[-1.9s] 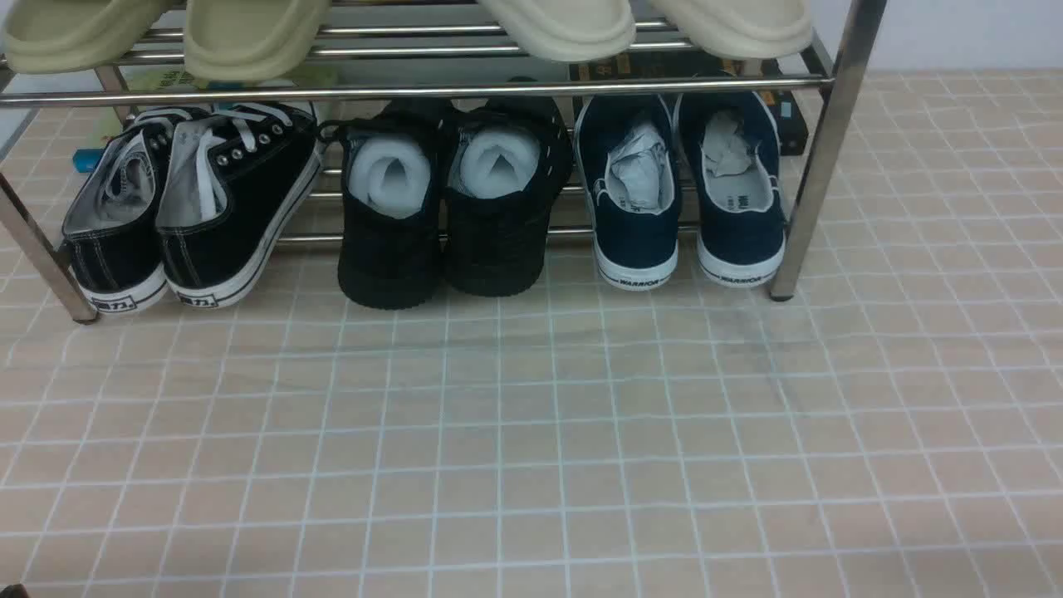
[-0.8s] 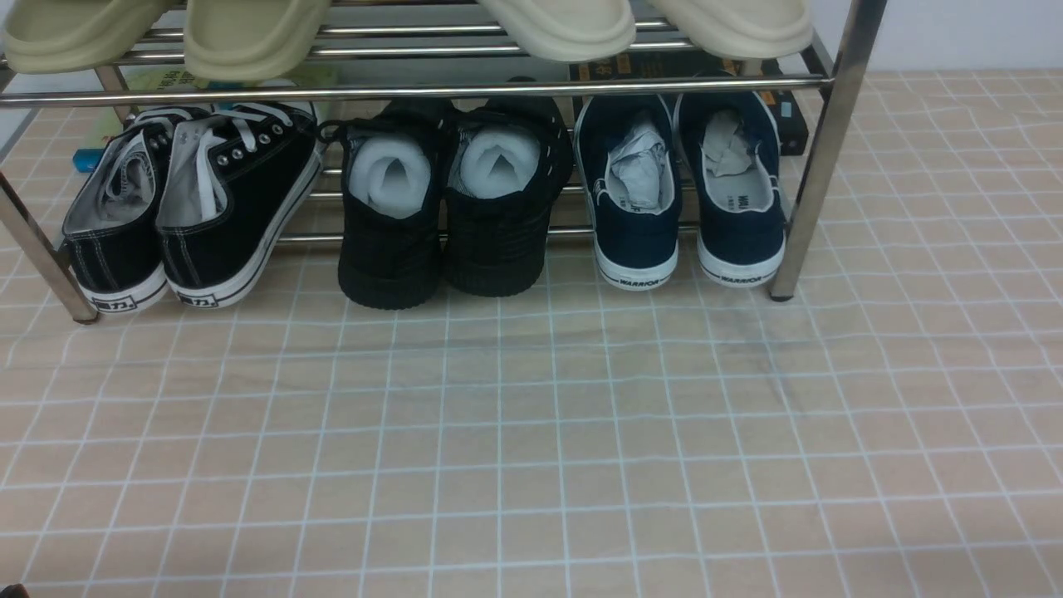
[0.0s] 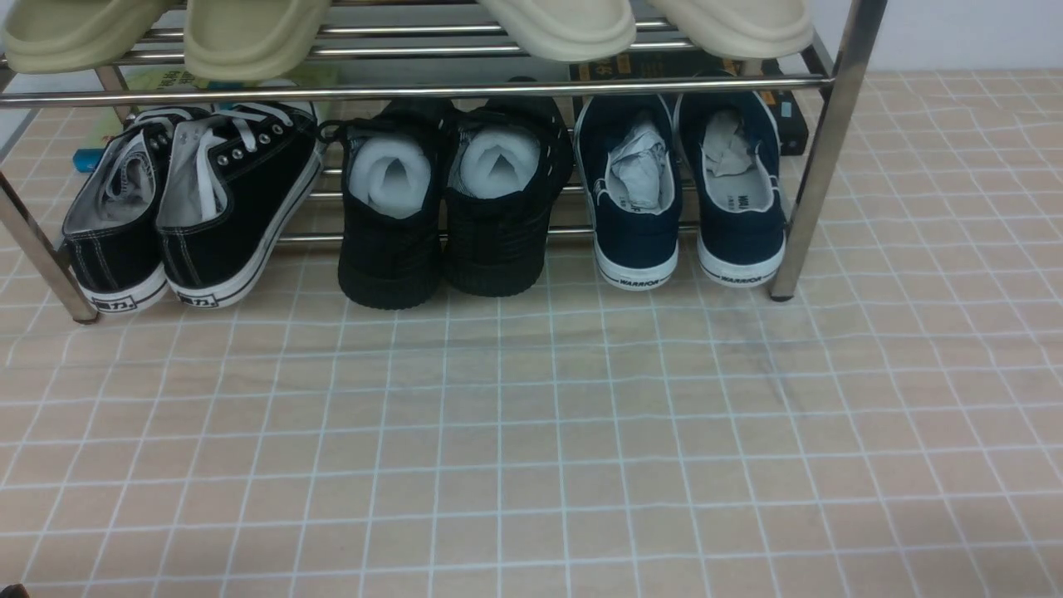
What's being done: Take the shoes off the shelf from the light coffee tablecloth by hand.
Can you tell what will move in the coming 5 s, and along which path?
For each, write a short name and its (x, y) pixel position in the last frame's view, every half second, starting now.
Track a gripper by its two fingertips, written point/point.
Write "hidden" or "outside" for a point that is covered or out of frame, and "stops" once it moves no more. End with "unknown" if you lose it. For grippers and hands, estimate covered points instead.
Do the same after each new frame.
navy slip-on shoe: (731, 176) (731, 176) (731, 176) (731, 176) (731, 176) (731, 176) (731, 176) (731, 176) (739, 173) (749, 154) (779, 202)
robot's right gripper: outside outside (927, 390)/(929, 390) (663, 276)/(665, 276) (653, 217)/(656, 217) (707, 210)/(726, 206) (700, 209)/(736, 202) (698, 231)/(732, 223) (719, 219)/(724, 218) (735, 173)/(740, 172) (741, 224)/(746, 223)

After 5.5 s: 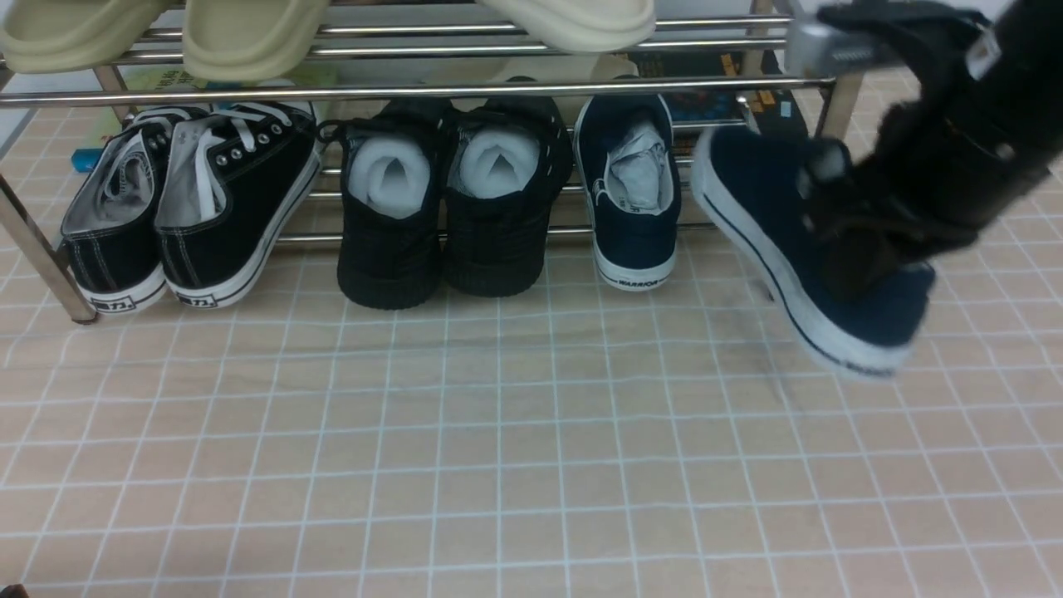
navy slip-on shoe: (809, 249) (797, 407) (767, 422) (751, 425) (745, 437) (739, 448) stops
navy slip-on shoe: (630, 181) (630, 181) (630, 181) (630, 181) (630, 181) (630, 181) (630, 181) (630, 181) (646, 187) (700, 218) (672, 334)
robot's right gripper: (832, 277)/(837, 276) (823, 445)/(829, 442) (771, 449)/(776, 447) (734, 481)/(743, 477) (696, 458)/(744, 435) (637, 257)/(638, 256) (605, 205)/(647, 186) (593, 219)/(633, 201) (610, 221)/(616, 219) (675, 223)/(683, 219) (644, 370)/(651, 365)

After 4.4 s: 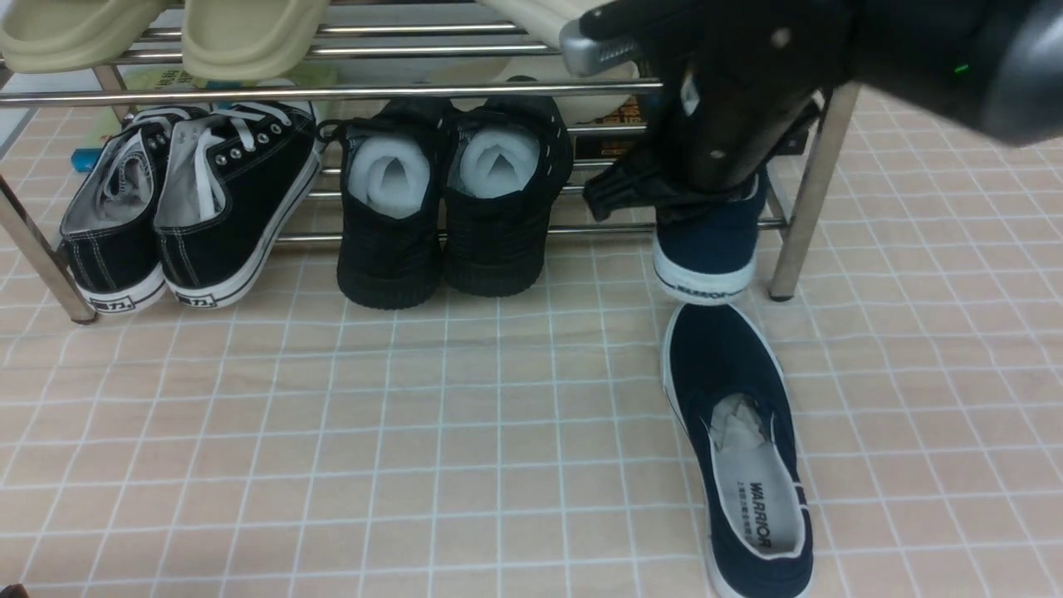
navy slip-on shoe: (706, 191) (674, 327) (662, 363) (651, 398) (641, 420) (640, 386) (628, 383) (613, 388) (615, 425) (616, 434) (616, 434)
robot's right gripper: (665, 209)/(672, 206) (650, 324)/(657, 320) (635, 455)/(642, 451) (616, 487)/(623, 485) (598, 461)/(605, 459) (605, 396)/(613, 394) (594, 381)/(601, 378) (580, 429)/(586, 425) (592, 454)/(608, 444) (584, 478)/(618, 456) (825, 361)/(825, 361)

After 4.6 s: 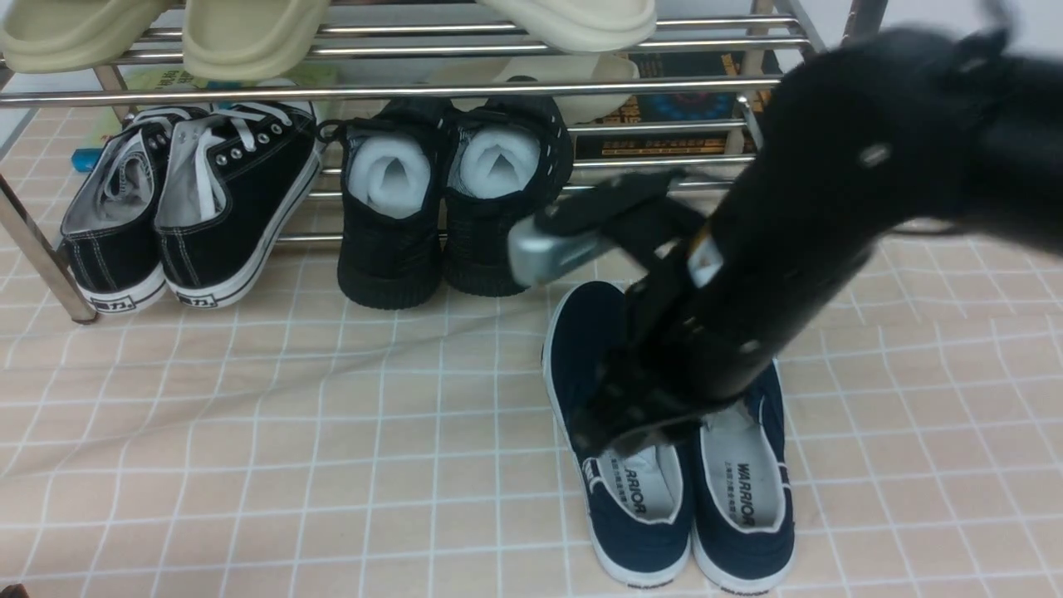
robot's right gripper: (608, 448)/(627, 434) (921, 358)/(921, 358) outside outside outside (1058, 521)/(1059, 520) outside outside outside outside outside

